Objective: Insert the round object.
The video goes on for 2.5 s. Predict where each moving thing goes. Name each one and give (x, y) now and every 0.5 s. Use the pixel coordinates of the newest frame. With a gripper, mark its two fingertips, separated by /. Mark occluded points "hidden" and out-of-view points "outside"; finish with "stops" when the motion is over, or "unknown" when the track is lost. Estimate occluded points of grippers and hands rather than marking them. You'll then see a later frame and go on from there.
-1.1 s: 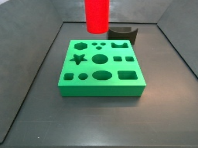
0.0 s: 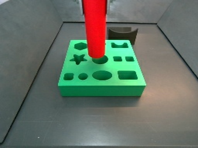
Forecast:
red cylinder: (96, 26) (97, 30) (99, 32) (101, 34) (100, 39) (99, 44)
robot gripper: (84, 15)/(106, 14) (86, 20)/(108, 20) (89, 23)/(110, 23) (91, 26)/(112, 26) (90, 32)/(110, 32) (89, 37)/(109, 37)

